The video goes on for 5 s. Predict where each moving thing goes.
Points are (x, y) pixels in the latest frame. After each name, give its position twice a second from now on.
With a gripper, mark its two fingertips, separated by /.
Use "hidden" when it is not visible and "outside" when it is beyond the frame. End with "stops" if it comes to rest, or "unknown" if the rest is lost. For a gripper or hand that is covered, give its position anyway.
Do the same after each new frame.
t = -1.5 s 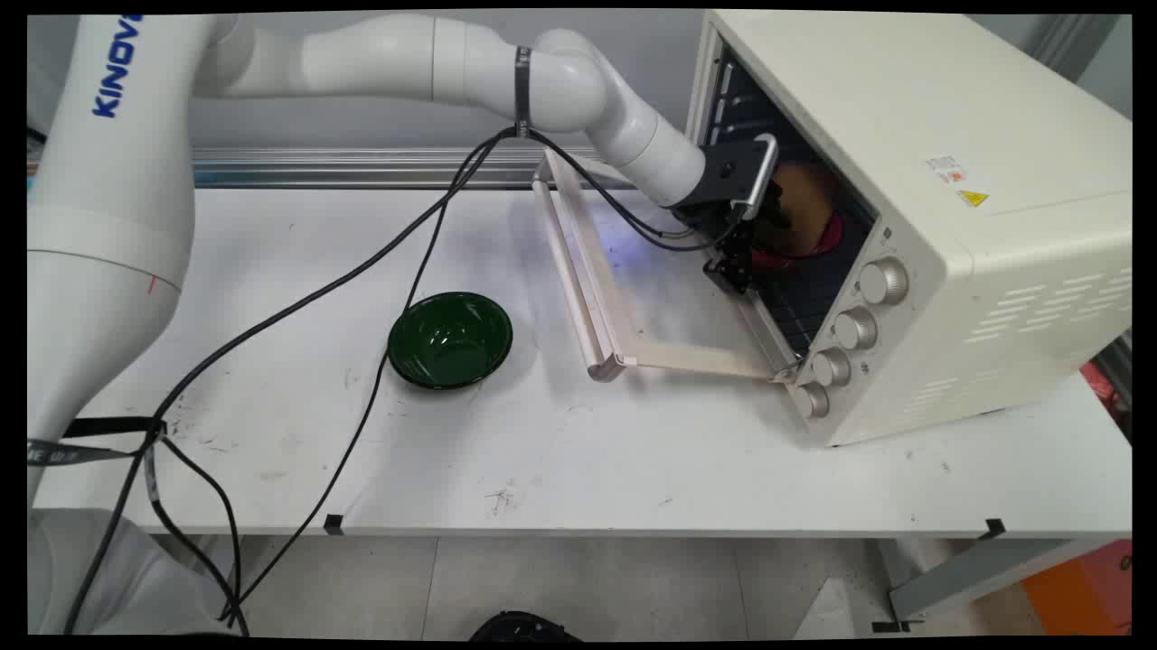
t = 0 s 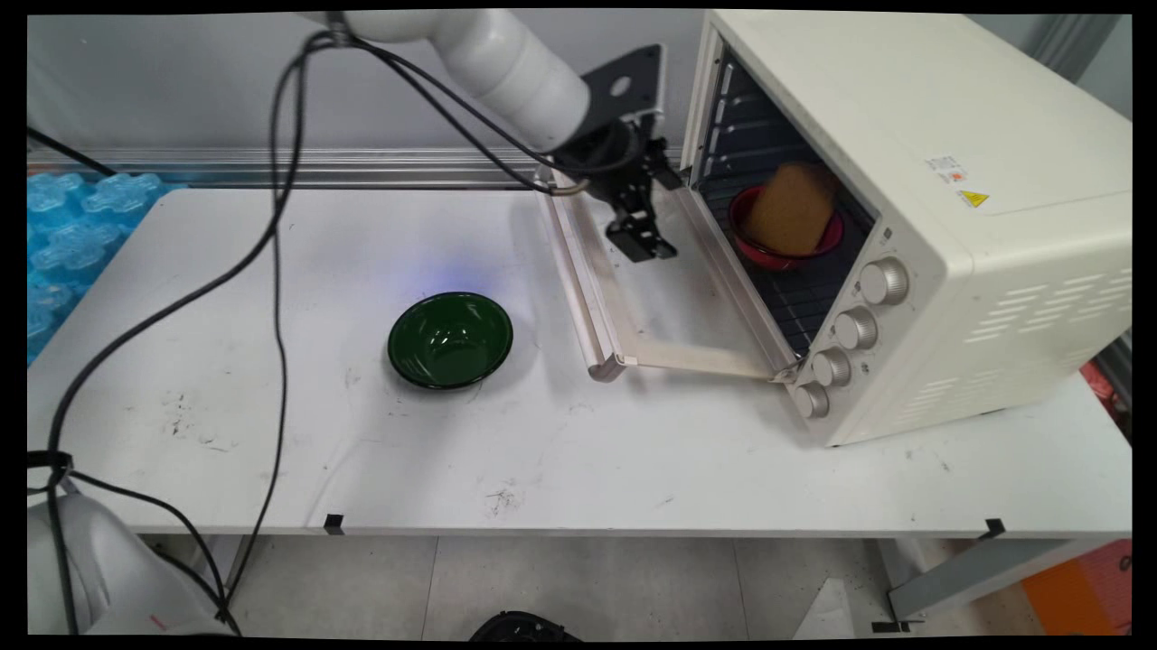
black robot gripper: (671, 253)/(678, 184) (608, 263)/(610, 202) (545, 272)/(542, 220) (486, 282)/(480, 240) (487, 283)/(487, 278) (504, 284)/(506, 279) (523, 289)/(525, 283) (545, 289)/(546, 283) (556, 289)/(558, 283) (561, 285)/(563, 279) (567, 271)/(569, 266)

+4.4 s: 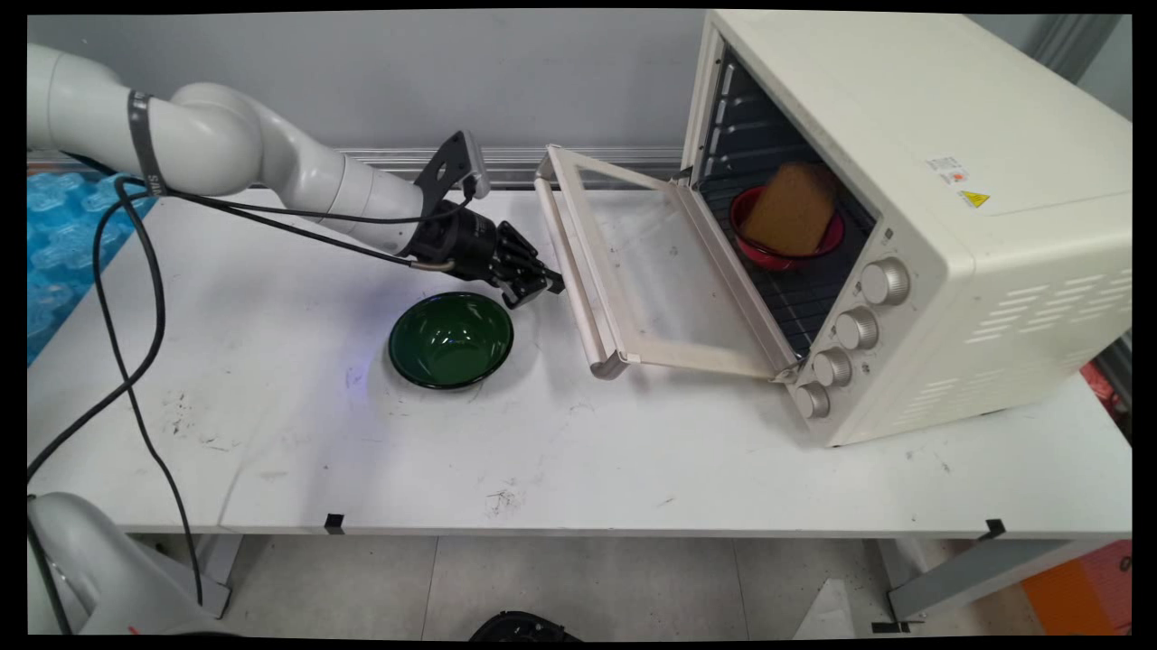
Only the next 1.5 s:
oven door with glass window: (647, 265) (654, 257) (663, 246) (675, 233)
black robot gripper: (560, 287)/(562, 282) (566, 275)/(567, 270) (576, 253)/(578, 248) (593, 228)/(594, 223)

